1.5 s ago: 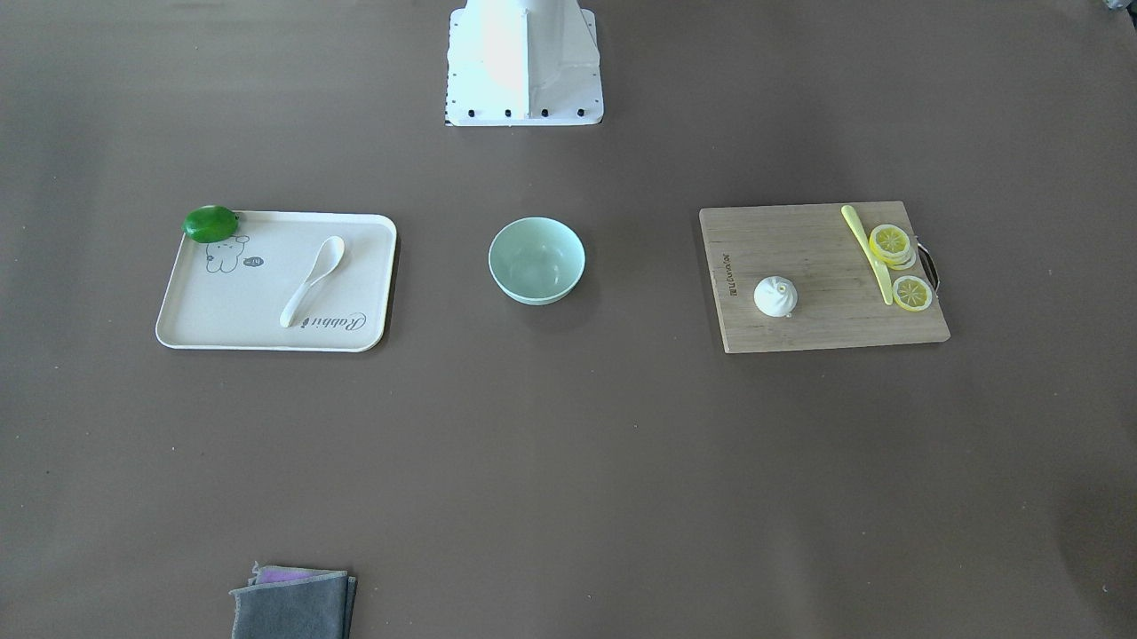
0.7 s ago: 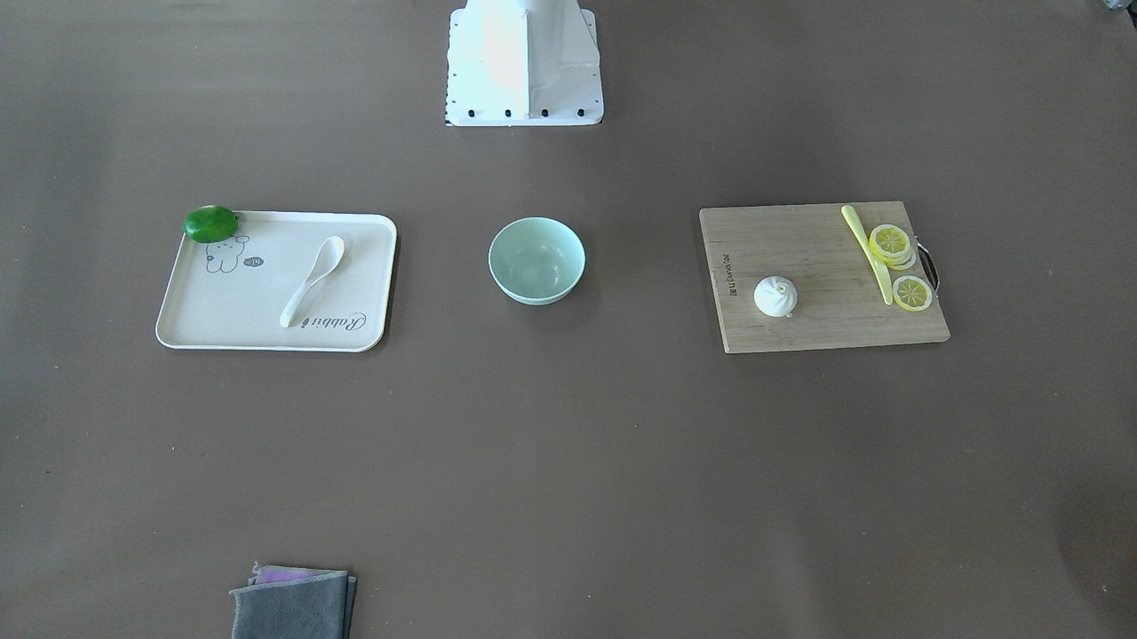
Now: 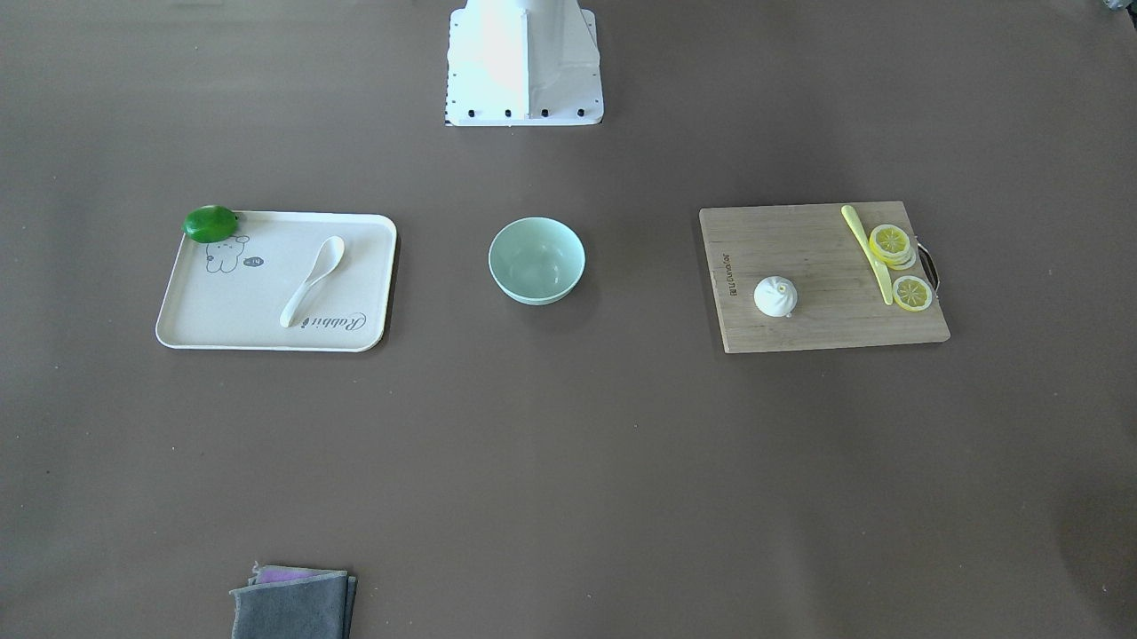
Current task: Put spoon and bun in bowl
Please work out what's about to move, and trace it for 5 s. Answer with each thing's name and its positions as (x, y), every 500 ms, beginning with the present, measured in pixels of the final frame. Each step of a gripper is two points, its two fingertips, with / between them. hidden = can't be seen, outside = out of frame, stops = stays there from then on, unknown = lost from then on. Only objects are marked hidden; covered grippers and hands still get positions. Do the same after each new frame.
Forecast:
white ceramic spoon: (314, 279) (314, 279) (314, 279) (314, 279) (314, 279) (351, 274) (390, 270) (430, 265) (474, 262) (519, 259) (528, 276)
robot's left gripper: outside outside (1099, 266)/(1030, 233) (1078, 274)/(1008, 243) (1078, 275)/(1009, 243) (1076, 275)/(1006, 244) (1072, 275)/(1003, 243) (1063, 275)/(995, 243) (1055, 276)/(988, 244) stops
robot's right gripper: outside (19, 244)/outside (199, 273)/(128, 278) (295, 285)/(237, 278) (317, 296)/(267, 287) (309, 296)/(286, 292) (337, 294)/(332, 293) (428, 273)/(423, 272) (504, 271)/(499, 269) (518, 267)/(514, 265) (522, 269)/(503, 262)

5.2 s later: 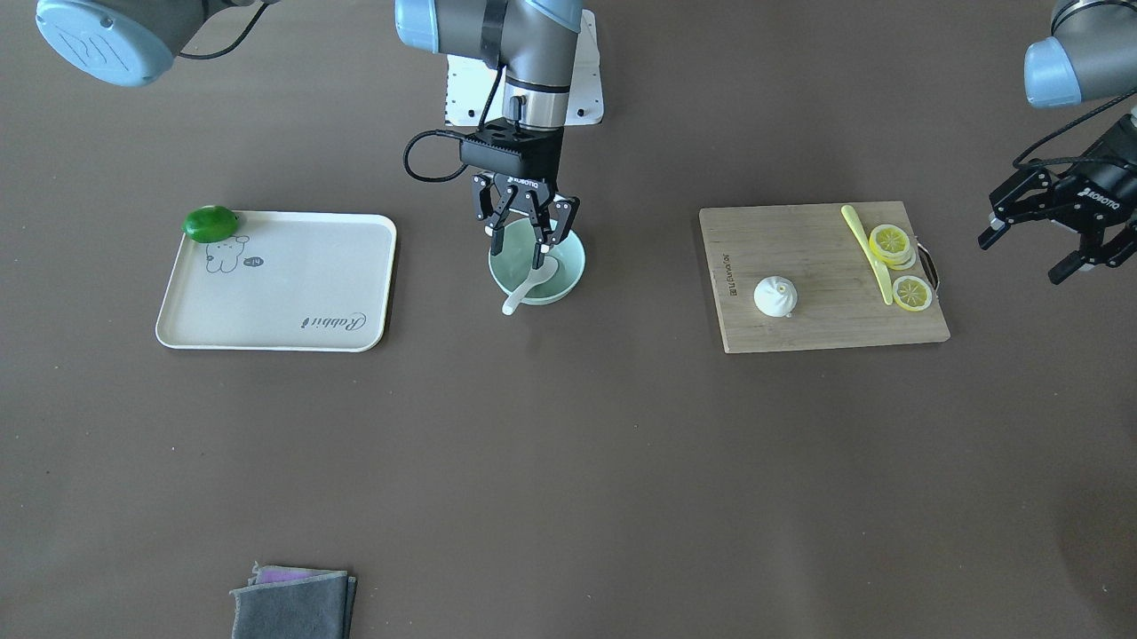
white steamed bun: (775, 296) (775, 296) (775, 296) (775, 296) (747, 295) (719, 294) (677, 286) (601, 262) (552, 249) (550, 254) (549, 257)
robot's left gripper: (1048, 278)/(982, 246) (945, 297)/(881, 271) (813, 299)/(754, 280) (798, 298)/(750, 284) (793, 298)/(767, 291) (767, 298)/(761, 296) (679, 285)/(676, 284) (583, 256)/(579, 255) (560, 239)/(550, 236) (585, 235)/(528, 214) (717, 272)/(652, 250)
robot's right gripper: (528, 267)/(496, 256) (483, 261)/(416, 248) (347, 273)/(266, 274) (271, 278)/(188, 290) (260, 278)/(177, 289) (252, 280)/(168, 291) (177, 281)/(88, 299) (96, 271)/(5, 294) (56, 262)/outside (22, 255)/outside outside

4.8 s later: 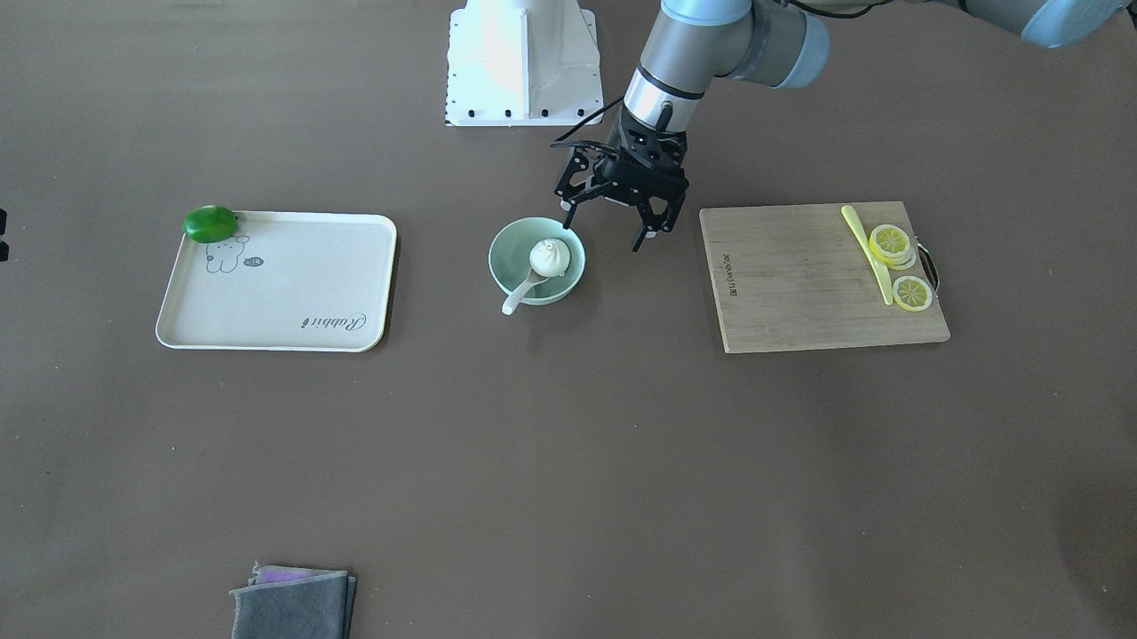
robot's left gripper: (639, 251)/(577, 230) (853, 293)/(784, 267) (1122, 289)/(1038, 262) outside outside outside stops

